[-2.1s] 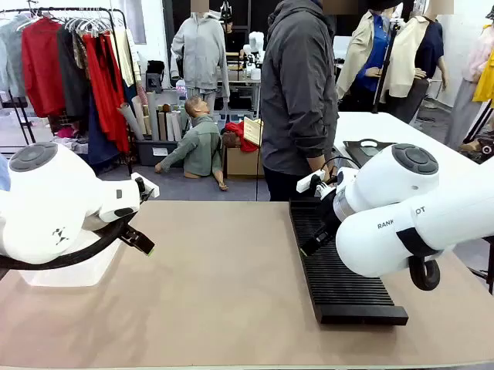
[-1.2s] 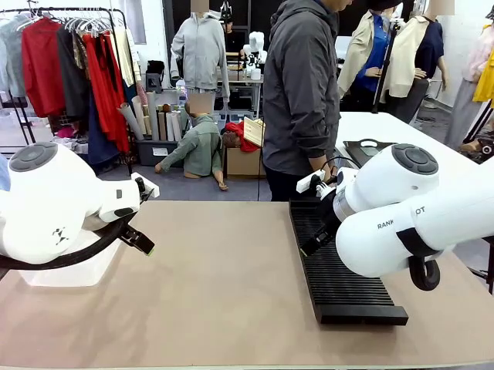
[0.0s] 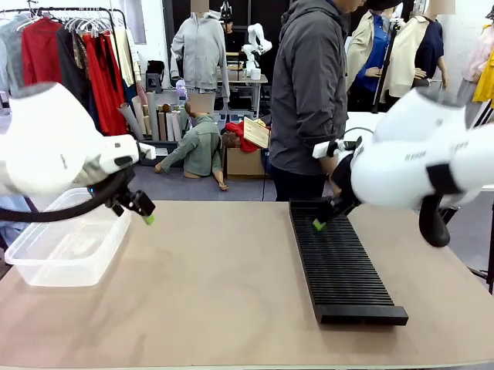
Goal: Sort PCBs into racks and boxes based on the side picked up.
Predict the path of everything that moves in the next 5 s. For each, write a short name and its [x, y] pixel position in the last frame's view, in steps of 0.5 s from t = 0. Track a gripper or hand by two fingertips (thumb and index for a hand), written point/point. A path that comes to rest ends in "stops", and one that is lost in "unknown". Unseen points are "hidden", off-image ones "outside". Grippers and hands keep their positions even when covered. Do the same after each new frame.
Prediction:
black tray: hidden [384, 158] [384, 158] [359, 151] [319, 157] [245, 171] [221, 179] [225, 183] [227, 183] [220, 185] [217, 185]
green circuit board: hidden [394, 167] hidden [363, 160] [300, 163] [220, 174] [199, 181] [208, 185] [215, 173] [204, 165] [194, 170]
green circuit board: hidden hidden hidden [354, 144] [332, 153] [270, 172] [252, 178] [255, 181] [255, 181] [250, 182] [247, 182]
hand on the left: [345, 183]/[340, 193] outside [400, 171]/[394, 179] [357, 164]/[353, 171] [274, 161]/[269, 167] [185, 163]/[184, 172] [216, 170]/[187, 177] [214, 177]/[193, 180] [213, 164]/[199, 166] [201, 152]/[203, 151] [194, 155]/[202, 152]
hand on the right: outside [357, 143]/[363, 144] [358, 139]/[367, 140] [349, 133]/[358, 133] [344, 142]/[354, 144] [295, 165]/[295, 175] [278, 171]/[277, 182] [280, 173]/[279, 185] [281, 173]/[281, 185] [275, 174]/[276, 186] [272, 174]/[273, 185]
robot's left gripper: [150, 222]/[123, 214] [140, 188]/[115, 194] [101, 146]/[96, 168] [49, 159]/[53, 183] [51, 160]/[56, 182] stops
robot's right gripper: [342, 211]/[317, 223] [353, 190]/[327, 187] [359, 170]/[356, 152] [389, 178]/[403, 157] [391, 178]/[405, 148] stops

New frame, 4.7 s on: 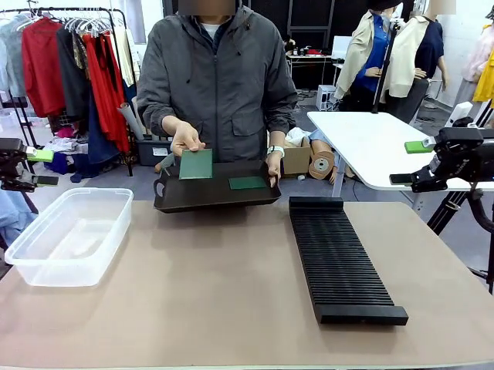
black tray: [217, 186] [217, 185] [217, 184] [216, 186] [219, 187] [222, 189] [223, 191] stops
green circuit board: [196, 164] [193, 174] [191, 179] [186, 182] [184, 185] [183, 188] [183, 192] [184, 195] [185, 196] [189, 196] [190, 196]
green circuit board: [247, 183] [248, 182] [248, 182] [248, 183] [251, 185] [254, 187] [254, 189] stops
hand on the left: [194, 149]/[204, 146] [193, 159]/[202, 156] [192, 163]/[200, 160] [188, 166]/[197, 163] [186, 169]/[195, 166] [185, 172]/[195, 168] [186, 175]/[195, 172] [187, 178]/[196, 174] [188, 180]/[197, 176] stops
hand on the right: [272, 174]/[272, 186] [272, 173]/[273, 185] [273, 173]/[273, 185] [274, 175]/[273, 187] [277, 178]/[277, 190] [280, 181]/[280, 193] [281, 183]/[281, 195] stops
robot's left gripper: [52, 159]/[57, 181] [52, 159]/[57, 181] [83, 162]/[87, 183] [120, 170]/[124, 192] [145, 165]/[148, 189] [161, 171]/[162, 194] [175, 176]/[176, 199] [179, 177]/[180, 200] [186, 185]/[186, 199] [192, 194]/[192, 197] [192, 195]/[192, 196]

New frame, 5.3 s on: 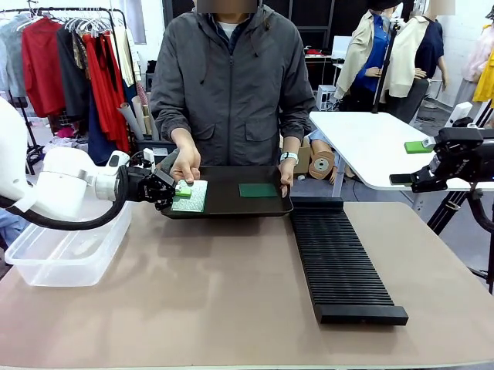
black tray: [227, 191] [227, 191] [224, 188] [221, 185] stops
green circuit board: [190, 196] [190, 196] [189, 196] [189, 196] [189, 196] [168, 193] [134, 189] [99, 184] [83, 194] [79, 214] [90, 226]
green circuit board: [258, 190] [258, 189] [255, 187] [253, 183] stops
hand on the left: [191, 183]/[198, 178] [184, 180]/[186, 178] [172, 175]/[164, 177] [168, 174]/[160, 177] [167, 172]/[159, 175] [167, 172]/[160, 176] [168, 174]/[161, 178] stops
hand on the right: [285, 183]/[284, 196] [284, 183]/[283, 195] [283, 180]/[282, 192] [279, 175]/[279, 188] stops
robot's left gripper: [192, 195]/[192, 196] [192, 195]/[192, 196] [192, 195]/[192, 196] [192, 195]/[192, 196] [192, 195]/[192, 196] [189, 193]/[189, 193] [154, 171]/[154, 172] [104, 174]/[104, 175] [76, 197]/[75, 197] [82, 211]/[81, 211] [91, 225]/[90, 225]

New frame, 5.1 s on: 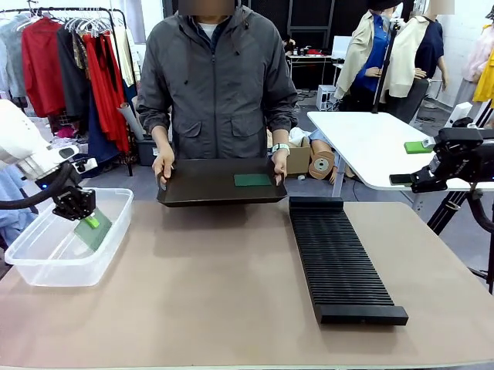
green circuit board: [93, 228] [94, 232] [93, 238] [91, 244] stops
green circuit board: [252, 180] [252, 179] [251, 180] [250, 183] [251, 184] [251, 184] [251, 184] [250, 173] [245, 162] [229, 168] [227, 174]
hand on the right: [279, 173]/[278, 184] [260, 168]/[267, 178] [238, 167]/[257, 175] [235, 173]/[262, 181] [240, 176]/[267, 180] [248, 176]/[256, 176] [253, 175]/[248, 171] [248, 164]/[250, 163] [241, 154]/[251, 156] [228, 159]/[238, 161] [224, 163]/[236, 165]
robot's left gripper: [94, 227]/[93, 227] [96, 232]/[95, 233] [100, 220]/[86, 225] [95, 207]/[68, 215] [92, 204]/[64, 212] [91, 205]/[63, 213] [93, 203]/[65, 213] [91, 171]/[79, 195] [84, 141]/[88, 172] [87, 137]/[93, 167] [87, 137]/[93, 168]

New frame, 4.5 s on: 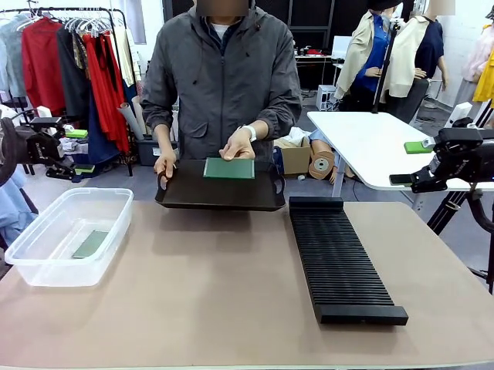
green circuit board: [229, 168] [227, 174] [227, 174] [229, 173] [229, 173] [232, 175] [237, 176] [241, 179] [243, 180] stops
hand on the right: [228, 159]/[238, 161] [224, 163]/[236, 165] [225, 164]/[236, 165] [226, 163]/[237, 164] [227, 163]/[238, 165] [230, 164]/[240, 166] [234, 166]/[245, 168] [237, 168]/[247, 169] [239, 170]/[249, 170] stops
robot's right gripper: [391, 179]/[405, 149] [391, 179]/[405, 149] [391, 179]/[405, 149] [376, 197]/[388, 168] [341, 205]/[353, 178] [314, 200]/[322, 175] [299, 193]/[305, 170] [284, 191]/[289, 171] [277, 188]/[282, 172] stops

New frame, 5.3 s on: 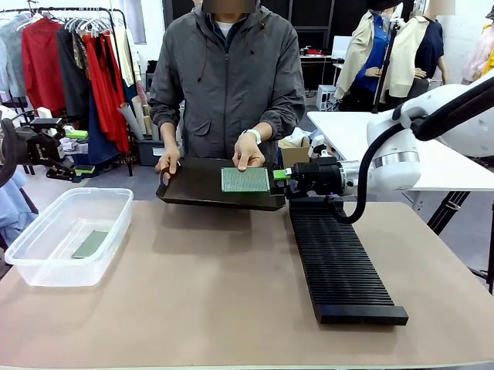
hand on the right: [242, 169]/[252, 170] [241, 169]/[251, 170] [241, 168]/[251, 169] [242, 167]/[252, 168] [238, 167]/[249, 167] [237, 168]/[248, 168] [238, 167]/[246, 167] [247, 161]/[243, 165] [279, 163]/[279, 174] [272, 165]/[272, 177] [270, 163]/[270, 175]
robot's right gripper: [270, 191]/[274, 175] [255, 189]/[258, 174] [251, 184]/[253, 168] [245, 181]/[246, 171] [244, 176]/[244, 175] stops

